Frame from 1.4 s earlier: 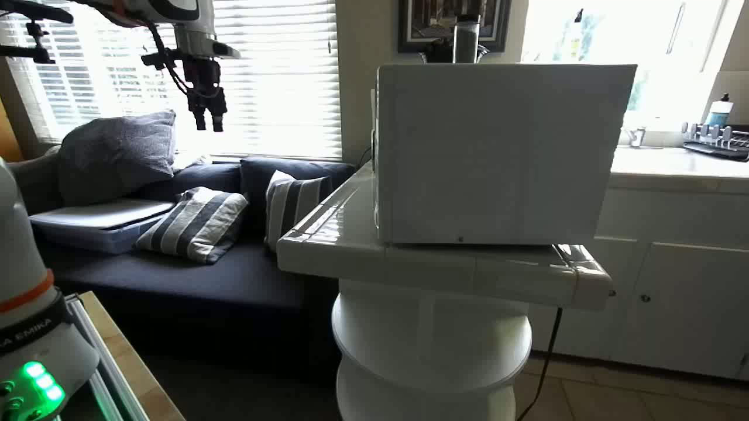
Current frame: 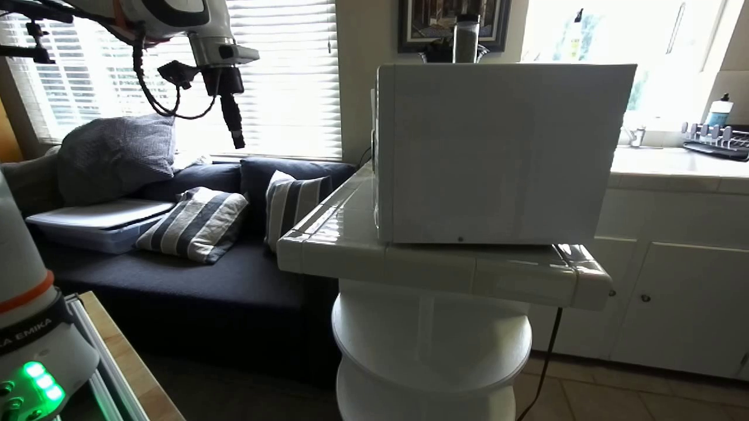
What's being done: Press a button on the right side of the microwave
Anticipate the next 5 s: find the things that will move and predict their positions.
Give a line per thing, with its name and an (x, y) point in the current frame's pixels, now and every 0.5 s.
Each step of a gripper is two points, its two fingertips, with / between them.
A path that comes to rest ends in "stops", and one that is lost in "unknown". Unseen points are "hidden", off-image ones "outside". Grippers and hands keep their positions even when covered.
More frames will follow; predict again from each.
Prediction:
gripper: (242, 148)/(242, 147) (263, 153)/(270, 154) (302, 146)/(302, 146) (312, 142)/(312, 142) (314, 141)/(314, 141) (347, 136)/(347, 136) (369, 135)/(369, 135) (372, 140)/(372, 140) stops

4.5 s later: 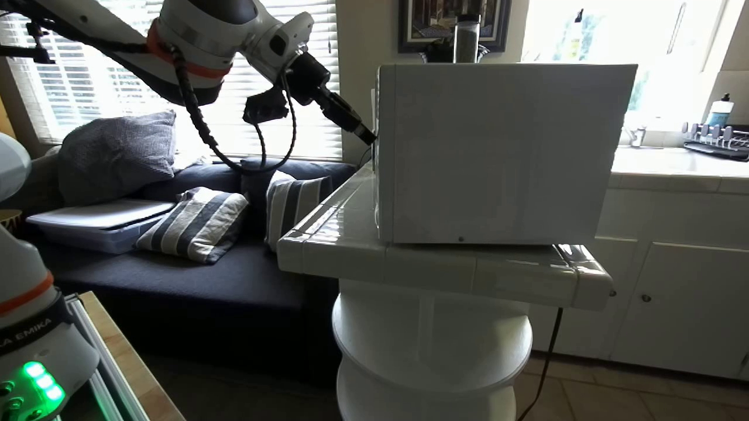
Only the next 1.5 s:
gripper: (373, 140)/(373, 140) (373, 141)/(373, 141) (348, 148)/(348, 148) (307, 131)/(308, 130)

